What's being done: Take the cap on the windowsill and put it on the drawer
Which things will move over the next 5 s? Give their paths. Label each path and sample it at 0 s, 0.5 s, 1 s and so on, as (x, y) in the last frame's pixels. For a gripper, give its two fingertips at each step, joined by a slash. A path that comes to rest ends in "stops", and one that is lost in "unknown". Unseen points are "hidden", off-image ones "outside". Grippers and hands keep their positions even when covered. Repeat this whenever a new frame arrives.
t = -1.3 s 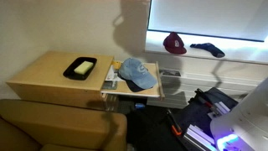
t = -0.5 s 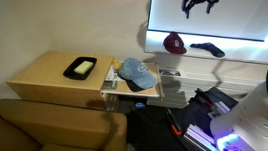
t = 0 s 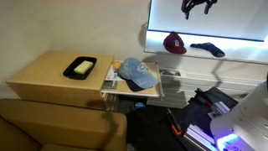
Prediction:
maroon baseball cap: (175, 44) (175, 44) (175, 44) (175, 44) (175, 44) (175, 44) (175, 44) (176, 44) (178, 44) (184, 36) (189, 31)
gripper: (204, 13)/(187, 18) (204, 24)/(190, 26) (195, 24)/(181, 25) (189, 34)/(176, 34) (179, 32)/(169, 31) (178, 32)/(168, 31) (176, 37)/(166, 36) (175, 38)/(169, 38) (176, 37)/(175, 37) (182, 31)/(181, 31) (197, 13)/(196, 13)

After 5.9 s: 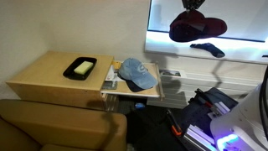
maroon baseball cap: (196, 27) (173, 32) (151, 38) (145, 43) (141, 48) (140, 54) (140, 60) (140, 67) (139, 71) stops
gripper: (189, 18)/(188, 18) (176, 22)/(176, 22) (148, 31)/(147, 31) (145, 32)/(144, 32) (132, 39)/(131, 39) (135, 44)/(134, 44) (135, 53)/(134, 54) (134, 59)/(134, 60) (135, 62)/(133, 64) (139, 54)/(131, 60) (154, 26)/(141, 32)

